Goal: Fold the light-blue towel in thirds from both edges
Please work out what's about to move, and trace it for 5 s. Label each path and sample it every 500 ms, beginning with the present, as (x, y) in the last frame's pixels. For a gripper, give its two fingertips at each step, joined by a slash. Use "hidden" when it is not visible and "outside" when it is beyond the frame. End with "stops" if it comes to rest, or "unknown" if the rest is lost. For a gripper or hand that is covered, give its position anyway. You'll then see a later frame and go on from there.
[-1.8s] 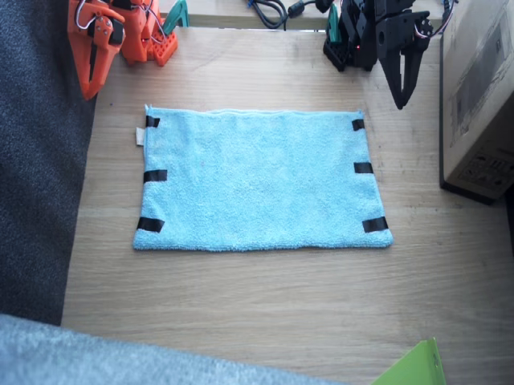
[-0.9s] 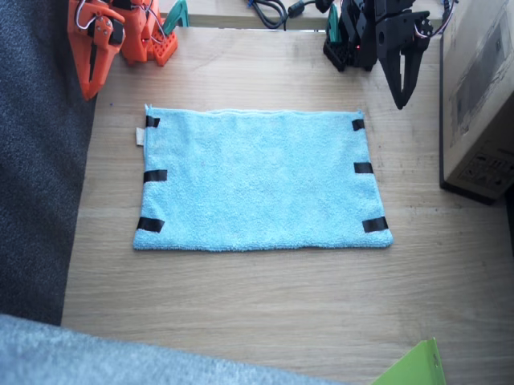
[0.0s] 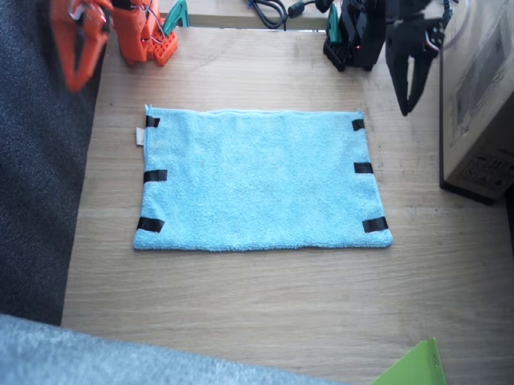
left gripper: (71, 91)/(76, 90) (103, 138)/(124, 135) (122, 151)/(143, 146) (134, 160)/(155, 155) (134, 163)/(155, 158) (135, 165)/(155, 160) (136, 166)/(156, 160) (137, 166)/(156, 160) (141, 166)/(156, 160) (145, 167)/(154, 162) (150, 159)/(157, 155)
right gripper: (404, 115)/(408, 113) (385, 134)/(405, 135) (382, 134)/(403, 136) (380, 134)/(402, 136) (379, 134)/(402, 136) (374, 134)/(396, 136) (365, 139)/(387, 142) (360, 146)/(380, 149) (358, 147)/(371, 149) (356, 148)/(364, 147) (356, 148)/(363, 146)

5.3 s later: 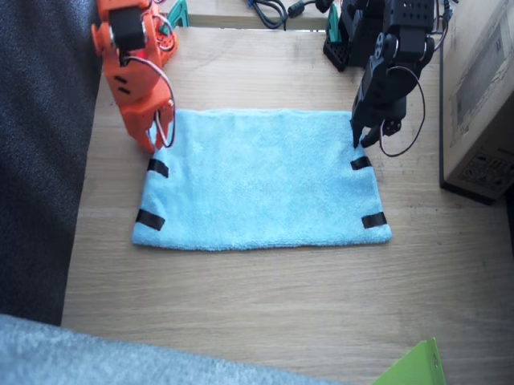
light-blue towel: (261, 180) (271, 180) (281, 180) (289, 179) (293, 178) (294, 178) (293, 177) (287, 177) (276, 178) (267, 177) (267, 177)
left gripper: (153, 152)/(159, 148) (180, 148)/(186, 143) (208, 143)/(212, 137) (237, 148)/(241, 143) (256, 146)/(259, 140) (228, 150)/(241, 137) (175, 167)/(191, 157) (150, 177)/(168, 168) (120, 180)/(141, 172) (105, 172)/(126, 166) (109, 165)/(128, 159)
right gripper: (356, 148)/(363, 146) (356, 148)/(363, 146) (356, 148)/(363, 146) (356, 148)/(363, 146) (356, 148)/(363, 146) (353, 147)/(360, 145) (347, 134)/(355, 135) (327, 128)/(334, 131) (298, 134)/(304, 137) (271, 137)/(279, 145) (292, 127)/(305, 143)

